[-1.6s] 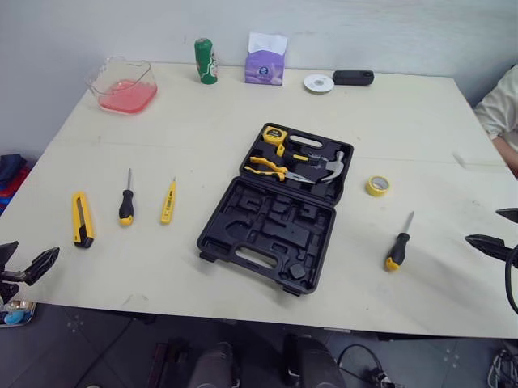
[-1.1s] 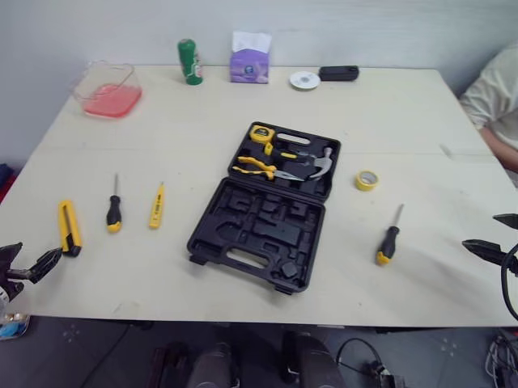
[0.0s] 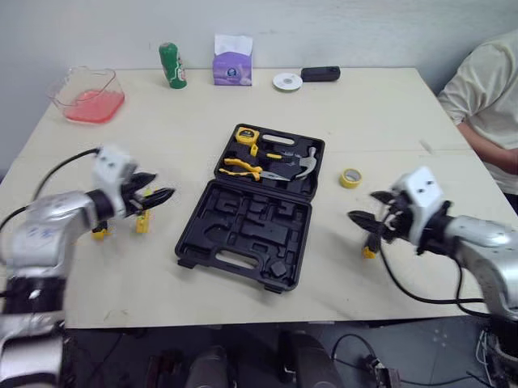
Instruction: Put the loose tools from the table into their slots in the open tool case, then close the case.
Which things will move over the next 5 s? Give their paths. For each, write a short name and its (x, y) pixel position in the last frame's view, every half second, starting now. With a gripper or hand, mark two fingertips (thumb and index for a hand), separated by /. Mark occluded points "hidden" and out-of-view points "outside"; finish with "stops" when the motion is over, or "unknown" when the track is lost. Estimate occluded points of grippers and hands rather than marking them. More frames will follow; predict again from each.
black tool case: (252, 208) (255, 213) (259, 218) (263, 224) (267, 231) stops
black and yellow screwdriver: (100, 213) (98, 213) (96, 213) (97, 213) (98, 213) (94, 215) (89, 218) (91, 217) (95, 212) (109, 209) (163, 214)
black and yellow screwdriver: (375, 231) (374, 231) (374, 231) (373, 232) (372, 232) (369, 232) (364, 230) (365, 231) stops
yellow voltage tester pen: (144, 211) (143, 211) (142, 212) (142, 212) (142, 212) (138, 213) (133, 216) (135, 214) stops
yellow utility knife: (54, 237) (52, 237) (50, 238) (51, 238) (51, 238) (48, 240) (42, 244) (44, 242) (47, 239) stops
yellow tape roll: (350, 178) (350, 178) (350, 178) (349, 178) (348, 178) (344, 178) (339, 177) (341, 177) (344, 178) stops
left gripper: (157, 175)/(175, 190) (185, 184)/(193, 194) (212, 194)/(212, 198) (161, 213)/(169, 218) (110, 232)/(126, 237) (79, 243)/(100, 249) outside (76, 230)/(112, 228) (83, 218)/(114, 218) (101, 215)/(115, 217) (156, 217)/(162, 221)
right gripper: (370, 194)/(347, 213) (344, 200)/(332, 212) (317, 205)/(317, 211) (361, 211)/(355, 219) (404, 216)/(393, 228) (466, 219)/(443, 237) (465, 206)/(436, 233) (346, 180)/(331, 217) (268, 170)/(264, 218) (273, 171)/(266, 217) (298, 191)/(287, 232)

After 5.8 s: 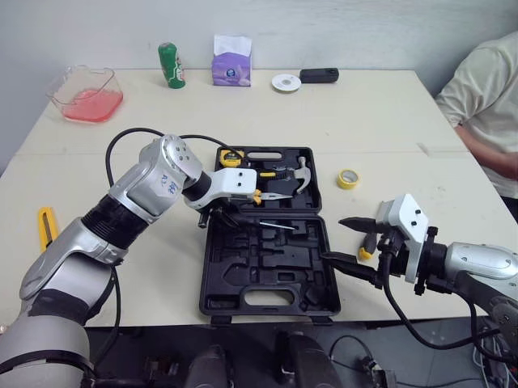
black tool case: (269, 234) (266, 232) (269, 231) (268, 235) (267, 238) (263, 238) (260, 238) (257, 238) (254, 238) (257, 238) (252, 238)
black and yellow screwdriver: (249, 223) (247, 224) (248, 225) (247, 228) (246, 230) (243, 230) (240, 230) (237, 230) (234, 230) (236, 230) (231, 230)
black and yellow screwdriver: (371, 234) (371, 233) (373, 234) (371, 236) (368, 237) (366, 237) (364, 236) (361, 235) (357, 234) (367, 234) (343, 221)
yellow voltage tester pen: (141, 211) (142, 210) (145, 209) (147, 214) (146, 217) (141, 218) (136, 219) (132, 221) (129, 221) (132, 220) (125, 223)
yellow utility knife: (49, 235) (50, 234) (53, 233) (58, 237) (59, 240) (53, 242) (48, 243) (42, 246) (38, 250) (41, 248) (33, 253)
yellow tape roll: (348, 179) (348, 179) (350, 179) (347, 184) (345, 187) (342, 185) (339, 183) (336, 181) (333, 180) (336, 181) (330, 179)
left gripper: (242, 220)/(239, 227) (246, 213)/(234, 236) (255, 217)/(254, 222) (256, 223)/(255, 227) (234, 226)/(236, 232) (179, 227)/(190, 238) (123, 228)/(143, 244) (174, 214)/(185, 246) (265, 200)/(263, 246) (280, 196)/(274, 239) (245, 207)/(241, 248)
right gripper: (338, 221)/(321, 255) (338, 221)/(320, 255) (329, 214)/(312, 251) (333, 216)/(314, 252) (350, 218)/(327, 250) (387, 218)/(359, 243) (423, 218)/(390, 237) (408, 224)/(379, 230) (374, 230)/(348, 227) (373, 241)/(361, 244) (351, 223)/(342, 234)

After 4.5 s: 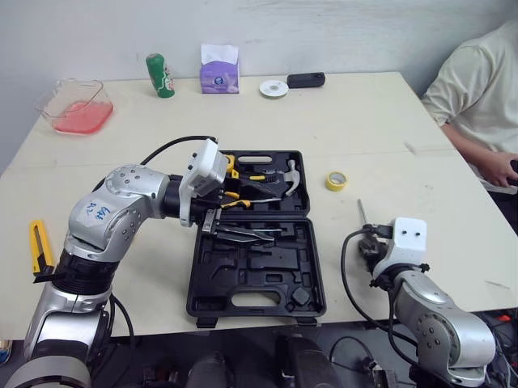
black and yellow screwdriver: (367, 234) (343, 221) (296, 232) (276, 237) (275, 238) (275, 240) (279, 244) (276, 245) stops
left gripper: (280, 196)/(274, 239) (245, 207)/(241, 248) (217, 218)/(214, 259) (215, 219)/(213, 260) (222, 217)/(221, 258) (230, 216)/(229, 256) (231, 216)/(231, 257) (232, 218)/(232, 259) (232, 219)/(232, 260) (232, 222)/(232, 262) (81, 250)/(111, 261)
right gripper: (373, 241)/(361, 244) (351, 223)/(342, 234) (297, 230)/(294, 238) (273, 235)/(271, 243) (269, 228)/(267, 243) (268, 225)/(267, 242) (270, 232)/(270, 238) (266, 234)/(266, 241) (267, 239)/(267, 245) (268, 245)/(268, 250) (385, 213)/(371, 238)

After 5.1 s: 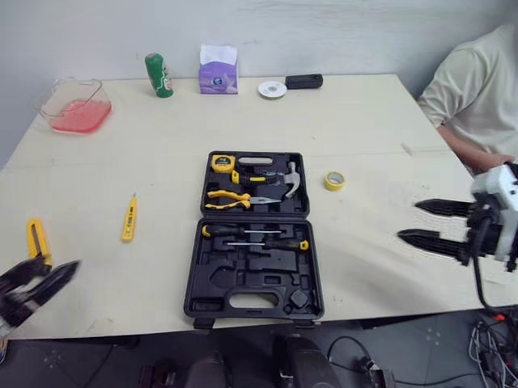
black and yellow screwdriver: (236, 231) (235, 231) (235, 232) (235, 232) (241, 230) (238, 230) (241, 230) (243, 229) stops
yellow voltage tester pen: (129, 219) (129, 219) (129, 219) (129, 218) (138, 214) (136, 207) (236, 244) (241, 249) stops
yellow utility knife: (39, 247) (38, 247) (37, 247) (36, 247) (49, 239) (42, 242) (45, 238) (46, 237) stops
yellow tape roll: (334, 181) (334, 181) (334, 181) (334, 181) (342, 183) (339, 182) (343, 182) stops
left gripper: (44, 256)/(80, 261) (66, 248)/(102, 251) (88, 240)/(124, 241) (110, 231)/(146, 231) (129, 220)/(146, 219) (131, 209)/(140, 213) (223, 238)/(223, 251) (232, 242)/(232, 255) (240, 239)/(237, 257) (252, 231)/(244, 257) (250, 244)/(246, 249)
right gripper: (414, 205)/(397, 234) (371, 193)/(357, 230) (327, 182)/(317, 226) (283, 171)/(278, 222) (262, 181)/(261, 234) (274, 185)/(272, 235) (315, 237)/(312, 283) (315, 241)/(308, 286) (314, 241)/(307, 287) (311, 238)/(305, 284) (308, 236)/(301, 280)

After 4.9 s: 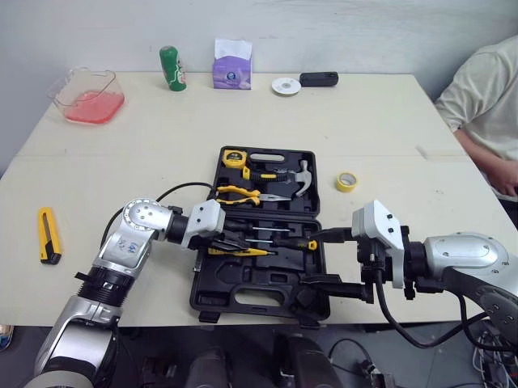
yellow utility knife: (49, 235) (50, 236) (36, 246) (47, 238) (45, 238) (44, 239) (49, 236) (123, 248) (198, 260) (257, 272) (257, 273)
yellow tape roll: (346, 182) (345, 183) (333, 179) (343, 182) (343, 182) (340, 181) (339, 180) (341, 180) (343, 180) stops
left gripper: (249, 244)/(246, 249) (251, 246)/(248, 250) (158, 213)/(184, 233) (45, 262)/(85, 262) (7, 268)/(52, 259) (22, 252)/(57, 246) (39, 241)/(58, 240) (114, 247)/(125, 253) (190, 254)/(192, 267) (248, 262)/(244, 280) (264, 253)/(256, 285)
right gripper: (308, 236)/(301, 280) (308, 235)/(301, 280) (328, 179)/(321, 220) (309, 175)/(310, 215) (297, 183)/(300, 226) (296, 189)/(297, 233) (299, 187)/(297, 230) (318, 212)/(312, 255) (337, 237)/(327, 279) (353, 256)/(339, 297) (348, 255)/(337, 299)

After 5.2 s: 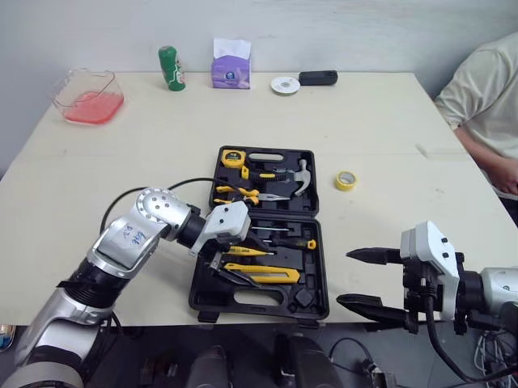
black tool case: (261, 234) (261, 234) (261, 236) (261, 238) (262, 240) (264, 240) (259, 241) (257, 241) (252, 240) stops
black and yellow screwdriver: (243, 227) (242, 227) (242, 229) (242, 231) (244, 232) (245, 233) (240, 234) (238, 234) (232, 233) stops
black and yellow screwdriver: (281, 242) (280, 242) (279, 244) (279, 246) (281, 248) (282, 248) (278, 249) (276, 249) (271, 246) stops
yellow voltage tester pen: (239, 251) (238, 251) (238, 253) (238, 255) (240, 255) (241, 256) (236, 259) (233, 259) (228, 258) stops
yellow utility knife: (257, 273) (257, 274) (254, 276) (255, 279) (258, 280) (259, 280) (255, 282) (253, 283) (248, 282) stops
yellow tape roll: (346, 180) (344, 180) (342, 183) (342, 185) (344, 186) (346, 186) (341, 184) (340, 181) (334, 176) (337, 176) (341, 177)
left gripper: (270, 249)/(261, 286) (274, 269)/(270, 275) (268, 271)/(265, 276) (267, 273)/(264, 278) (264, 277)/(261, 282) (238, 269)/(239, 277) (155, 215)/(169, 241) (189, 180)/(202, 215) (244, 163)/(253, 205) (250, 167)/(258, 208) (251, 168)/(260, 210)
right gripper: (346, 254)/(336, 299) (337, 251)/(328, 297) (335, 252)/(326, 297) (336, 251)/(327, 296) (336, 252)/(327, 296) (358, 250)/(346, 290) (443, 226)/(417, 252) (408, 187)/(391, 218) (347, 169)/(340, 198) (336, 170)/(331, 194) (340, 171)/(336, 188)
human hand on the right: outside outside outside outside outside outside (516, 166)/(516, 188) outside (515, 150)/(516, 171) stops

